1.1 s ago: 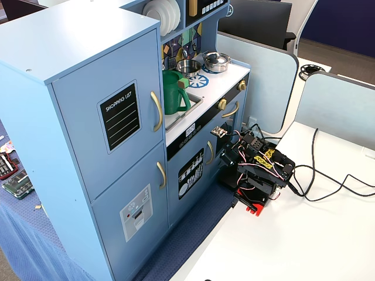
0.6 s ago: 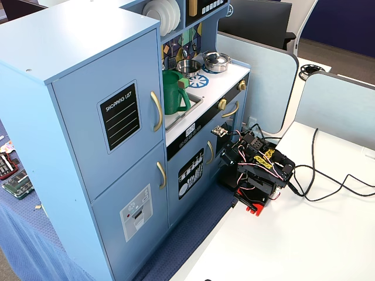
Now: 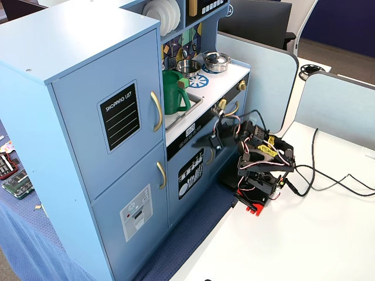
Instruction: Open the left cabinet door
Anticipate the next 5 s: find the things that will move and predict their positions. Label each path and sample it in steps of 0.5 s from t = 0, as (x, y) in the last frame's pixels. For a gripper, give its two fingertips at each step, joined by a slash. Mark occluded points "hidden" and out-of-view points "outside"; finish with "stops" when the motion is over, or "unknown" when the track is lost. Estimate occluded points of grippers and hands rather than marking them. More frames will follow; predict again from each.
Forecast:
blue cabinet door with shopping list: (117, 113) (117, 113) (117, 113) (117, 113) (118, 114) (125, 118) (126, 119) (127, 120) (128, 121) (136, 129) (138, 133)
black robot gripper: (192, 145)/(193, 147) (183, 105)/(181, 115) (175, 104)/(173, 121) (163, 112)/(164, 131) (155, 118)/(158, 137) (171, 123)/(175, 142) (186, 115)/(188, 132) (186, 110)/(186, 126) (178, 112)/(179, 128) (180, 129)/(184, 148) (184, 135)/(188, 152)

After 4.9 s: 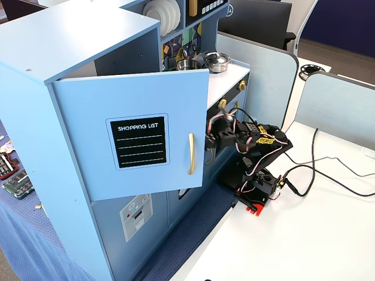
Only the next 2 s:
black robot gripper: (182, 135)/(187, 153) (189, 137)/(191, 145) (199, 148)/(201, 154) (209, 158)/(211, 162) (217, 167)/(219, 169)

